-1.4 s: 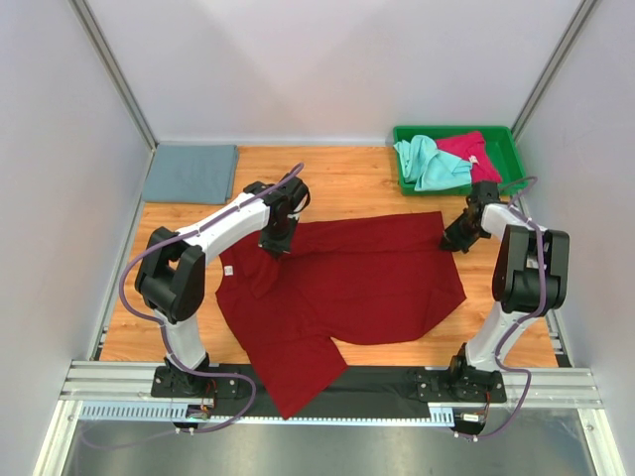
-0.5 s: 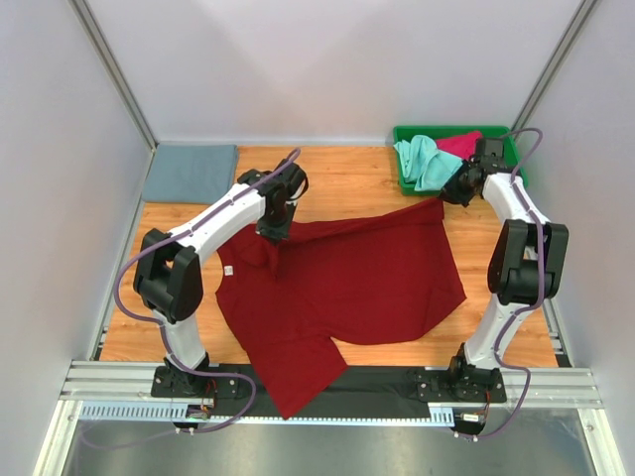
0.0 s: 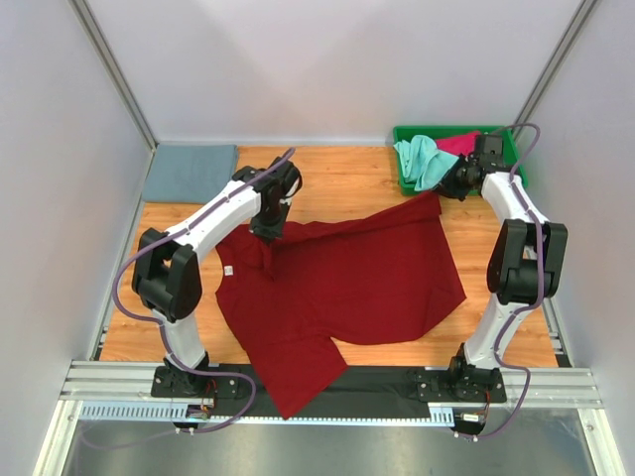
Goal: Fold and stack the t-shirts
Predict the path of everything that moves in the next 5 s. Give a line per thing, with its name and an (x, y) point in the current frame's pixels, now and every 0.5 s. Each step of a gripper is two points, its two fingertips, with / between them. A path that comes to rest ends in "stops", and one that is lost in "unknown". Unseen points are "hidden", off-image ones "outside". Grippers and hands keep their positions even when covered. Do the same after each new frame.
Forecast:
robot's left gripper: (268, 243)/(268, 243) (272, 249)/(272, 249) (251, 251)/(261, 252) (257, 294)/(268, 291) (265, 278)/(265, 278) (259, 223)/(263, 223) (252, 246)/(260, 246) (249, 244)/(257, 243) (254, 240)/(262, 239) (261, 234)/(263, 234) (259, 237)/(265, 236)
robot's right gripper: (434, 190)/(434, 190) (435, 217)/(435, 217) (364, 218)/(374, 222) (296, 253)/(304, 257) (288, 268)/(296, 272) (277, 248)/(285, 252) (291, 226)/(300, 230) (276, 234)/(286, 233) stops

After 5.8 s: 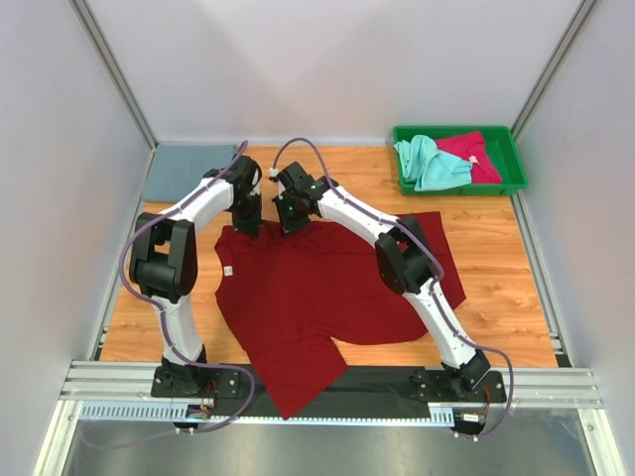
robot's left gripper: (258, 236)/(258, 236) (254, 236)/(254, 236) (257, 232)/(257, 232) (257, 239)/(257, 239) (254, 243)/(254, 243) (245, 260)/(245, 260) (234, 284)/(234, 284) (234, 236)/(238, 235) (243, 236)/(246, 236) (240, 230)/(243, 229) (241, 218)/(250, 216)
robot's right gripper: (284, 235)/(284, 235) (275, 235)/(283, 233) (280, 241)/(288, 238) (281, 233)/(286, 231) (289, 234)/(289, 234) (298, 254)/(298, 254) (299, 283)/(300, 283) (360, 226)/(373, 229) (418, 215)/(429, 219) (428, 218)/(435, 224) (443, 222)/(453, 229)

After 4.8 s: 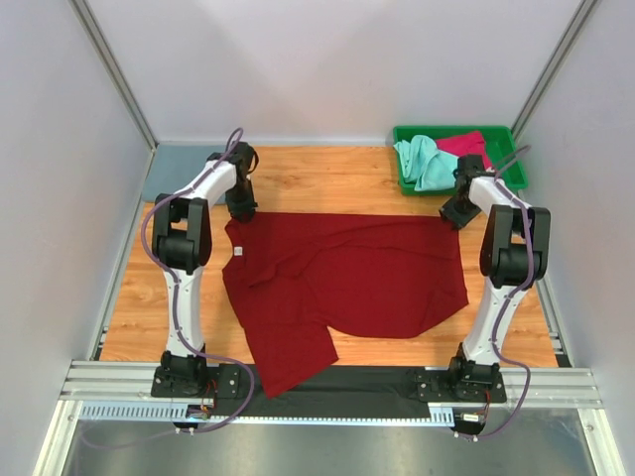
robot's left gripper: (243, 221)/(249, 220) (228, 211)/(239, 209) (241, 265)/(243, 265) (246, 263)/(250, 261) (249, 261)/(254, 259) (249, 261)/(254, 259) (247, 267)/(252, 265) (245, 268)/(252, 265) (258, 260)/(268, 258) (263, 252)/(272, 251) (258, 244)/(269, 242)
robot's right gripper: (447, 222)/(453, 228) (416, 200)/(430, 208) (302, 260)/(310, 264) (294, 274)/(302, 278) (292, 273)/(299, 277) (299, 274)/(299, 274) (305, 274)/(305, 274) (312, 278)/(313, 278) (371, 250)/(397, 257) (426, 260)/(444, 269) (428, 243)/(444, 252)

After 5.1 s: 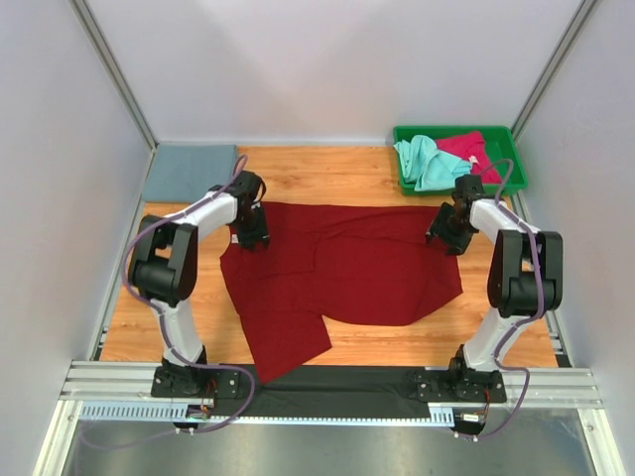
robot's left gripper: (257, 250)/(267, 247) (252, 309)/(264, 306) (241, 343)/(249, 340) (256, 346)/(262, 343) (257, 344)/(257, 344) (249, 334)/(249, 334) (247, 336)/(247, 336) (248, 330)/(248, 330) (247, 326)/(247, 326) (244, 324)/(244, 324) (243, 323)/(243, 323)
robot's right gripper: (429, 243)/(446, 253) (426, 250)/(449, 264) (414, 265)/(441, 285) (412, 271)/(439, 290) (421, 285)/(437, 298) (430, 284)/(439, 291) (431, 277)/(436, 279) (430, 279)/(435, 282) (432, 281)/(433, 282) (437, 283)/(437, 283) (454, 299)/(454, 299)

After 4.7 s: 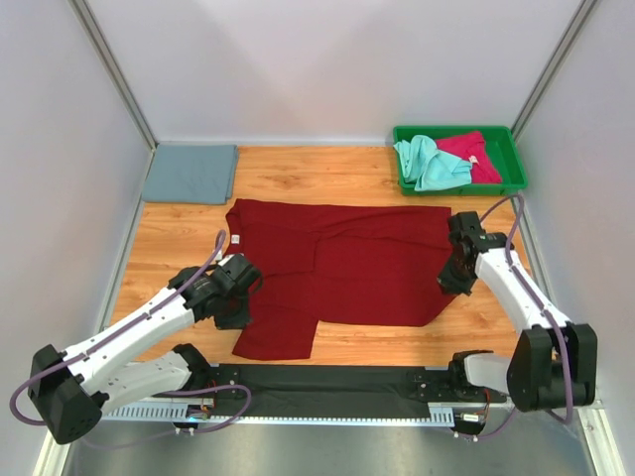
dark red t-shirt: (330, 271) (335, 266) (340, 247) (342, 242) (342, 241) (342, 240) (341, 240) (341, 240) (341, 241) (343, 246) (343, 247)
robot's left gripper: (244, 326)/(244, 326) (246, 294)/(246, 294) (255, 240)/(255, 240) (254, 216)/(254, 216) (258, 213)/(258, 213) (249, 210)/(253, 209) (238, 240)/(245, 238) (250, 252)/(255, 251) (234, 270)/(238, 268) (224, 264)/(230, 262) (253, 246)/(261, 243)
robot's right gripper: (446, 293)/(446, 293) (465, 292)/(465, 292) (466, 260)/(466, 260) (465, 246)/(465, 246) (462, 241)/(462, 241) (459, 231)/(468, 238) (443, 231)/(457, 240) (436, 240)/(450, 249) (434, 254)/(448, 263) (438, 263)/(454, 272) (416, 237)/(435, 244)

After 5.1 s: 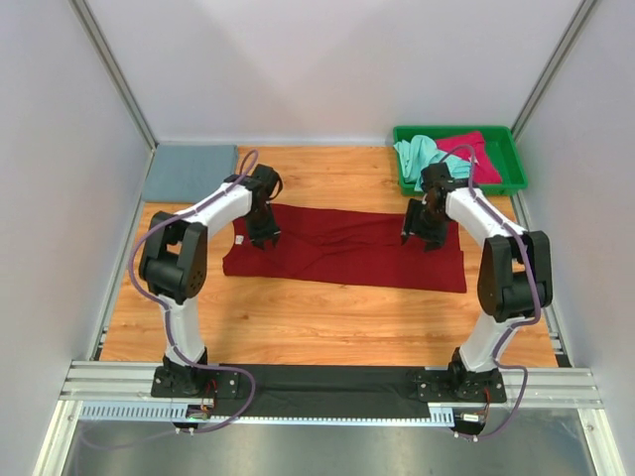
dark red t-shirt: (343, 247) (347, 242) (337, 257) (331, 262) (329, 264) (329, 264) (329, 258) (327, 259) (319, 264) stops
robot's left gripper: (265, 248)/(272, 246) (268, 234)/(275, 234) (277, 213)/(283, 214) (291, 188)/(297, 190) (282, 174)/(290, 174) (307, 202)/(313, 201) (307, 188)/(313, 186) (273, 158)/(285, 155) (242, 283)/(253, 281) (270, 342)/(278, 339) (276, 356)/(284, 353)
robot's right gripper: (405, 244)/(424, 250) (387, 275)/(407, 279) (333, 297)/(352, 305) (288, 323)/(309, 326) (340, 274)/(372, 271) (348, 301)/(367, 298) (336, 304)/(358, 303) (331, 321)/(354, 316) (308, 326)/(340, 314) (375, 327)/(392, 329) (375, 341)/(386, 344)

